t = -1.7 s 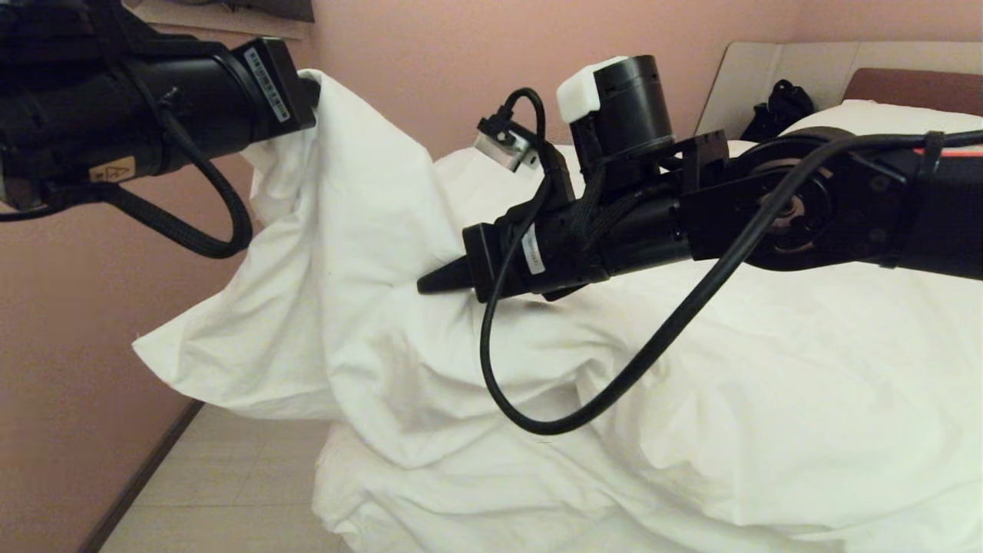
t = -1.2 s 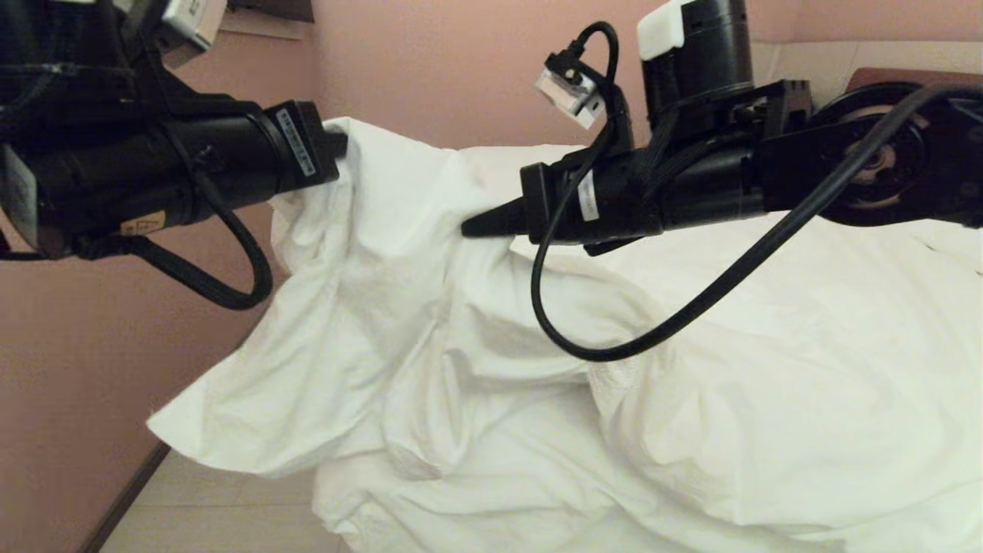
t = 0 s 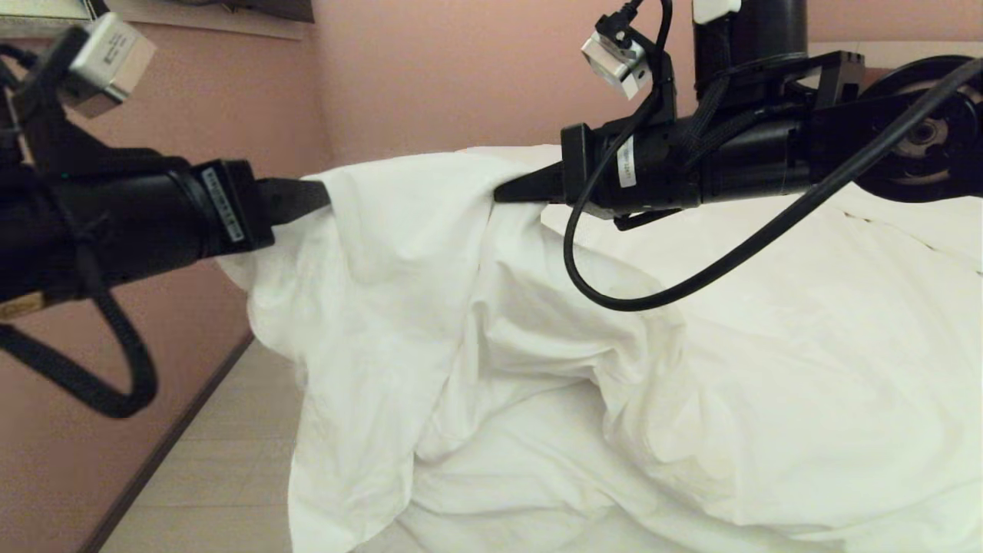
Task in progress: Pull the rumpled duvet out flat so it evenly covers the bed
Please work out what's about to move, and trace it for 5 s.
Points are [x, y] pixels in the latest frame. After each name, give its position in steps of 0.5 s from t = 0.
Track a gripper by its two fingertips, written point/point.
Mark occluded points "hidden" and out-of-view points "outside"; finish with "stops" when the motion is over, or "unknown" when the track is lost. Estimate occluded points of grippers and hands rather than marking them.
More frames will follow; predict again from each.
white duvet: [608, 324] [616, 326] [624, 328] [632, 328] [644, 318] [654, 309] [655, 308] [657, 306] [660, 303] [660, 301] [662, 294]
robot's left gripper: [254, 202]/[329, 185] [112, 325]/[208, 317] [93, 529]/outside outside [170, 535]/outside [308, 443]/[379, 475] [385, 437]/[460, 474] [417, 456]/[494, 496] [471, 476]/[562, 512] [501, 463]/[592, 495] [505, 451]/[593, 475]
robot's right gripper: [498, 185]/[498, 185] [502, 184]/[503, 184] [469, 207]/[469, 207] [448, 157]/[448, 158] [493, 97]/[493, 97] [497, 92]/[498, 92] [498, 93]/[498, 93] [508, 83]/[508, 83] [523, 75]/[524, 75] [531, 67]/[531, 67] [536, 60]/[537, 60]

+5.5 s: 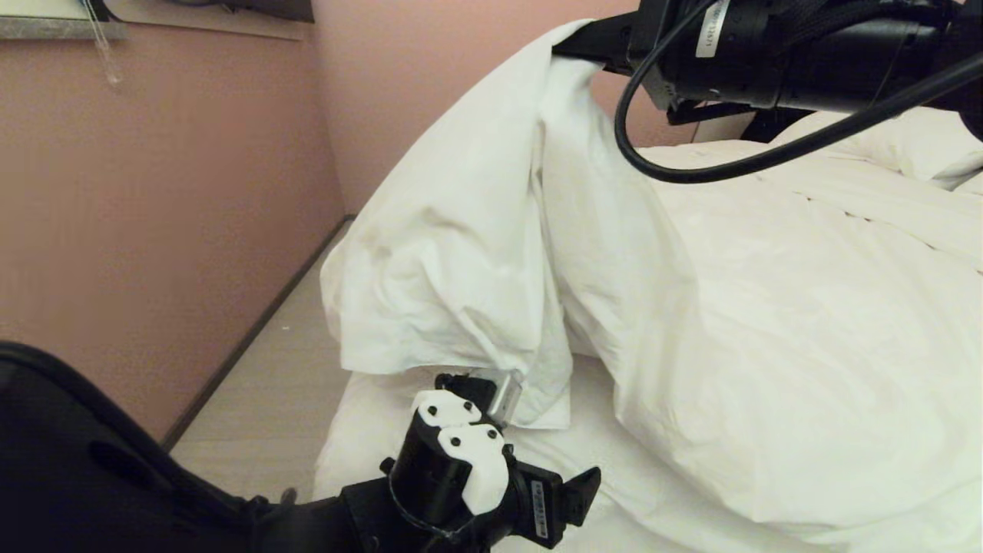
white duvet: [664, 287] [664, 286] [665, 283] [665, 281] [665, 281] [665, 283] [662, 291] [654, 303] [643, 315] [627, 327] [606, 338]
robot's left gripper: [506, 443]/[592, 464] [512, 391]/[593, 398] [504, 389]/[581, 395] [499, 371]/[575, 372] [504, 354]/[560, 354] [525, 354]/[530, 354] [516, 353]/[520, 353] [497, 368]/[502, 368] [402, 387]/[406, 387] [306, 400]/[311, 400] [193, 440]/[199, 440]
robot's right gripper: [548, 32]/[548, 33] [547, 31]/[547, 31] [552, 20]/[552, 21] [553, 18]/[554, 18] [554, 18]/[554, 18] [554, 21]/[554, 21] [546, 47]/[559, 62] [554, 59]/[592, 107] [688, 105]/[720, 161] [855, 240]/[855, 240] outside

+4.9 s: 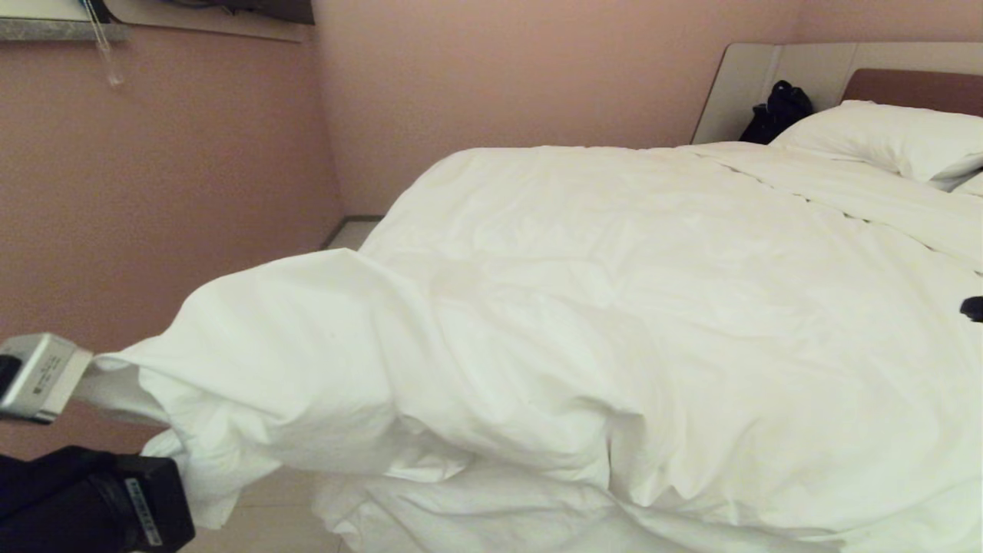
white duvet: [614, 336] [584, 344] [554, 352] [542, 356] [533, 359] [535, 361] [539, 363] [543, 365] [539, 364] [533, 363] [521, 359]
robot's left gripper: [220, 425]/[226, 424] [115, 482]/[121, 482] [21, 451]/[27, 450] outside outside outside stops
robot's right gripper: [956, 294]/[956, 295] outside outside outside outside outside outside outside outside outside outside

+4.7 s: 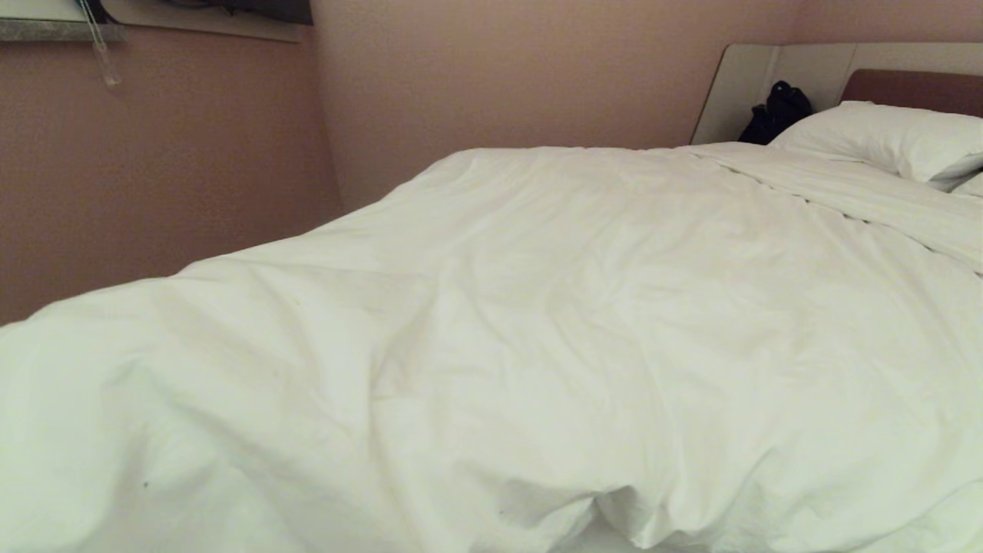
white duvet: [531, 363] [516, 357] [497, 350] [499, 354] [504, 357] [512, 359] [520, 362] [529, 364] [574, 365] [633, 362] [641, 359]

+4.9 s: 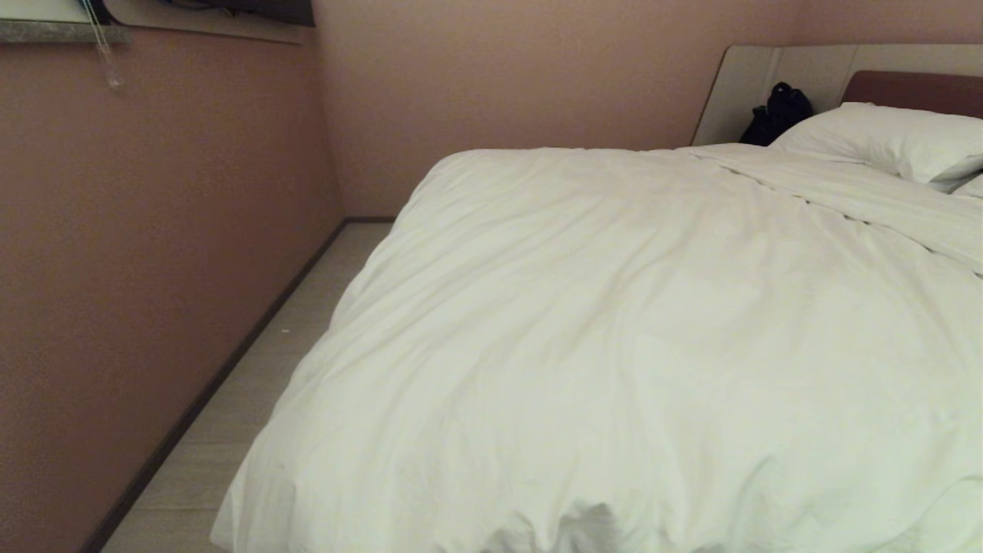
white duvet: [641, 359] [641, 359] [641, 359] [641, 359] [641, 359] [641, 359] [641, 359] [641, 359] [637, 347] [633, 323] [633, 316]

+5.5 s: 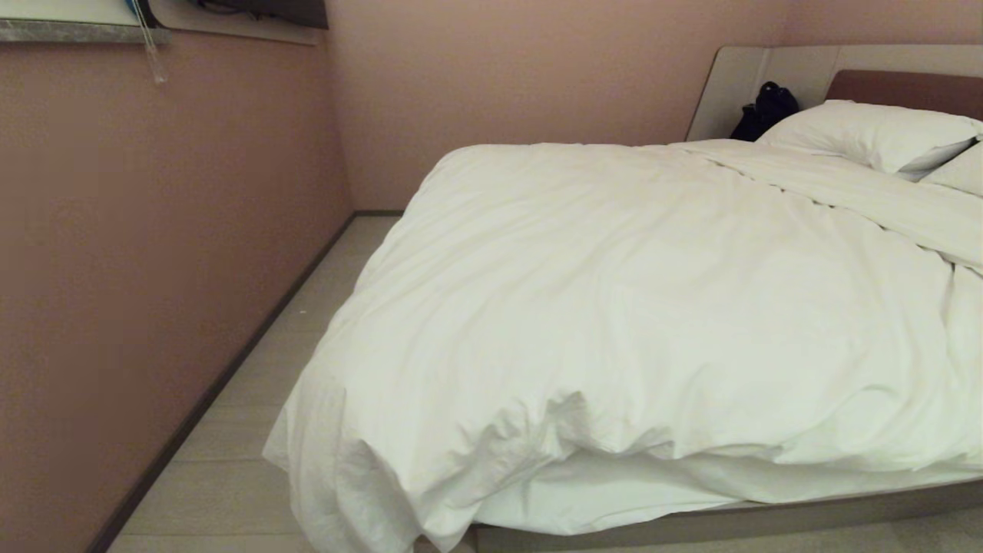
white duvet: [633, 316] [640, 318] [667, 318] [694, 318] [714, 316] [723, 316] stops

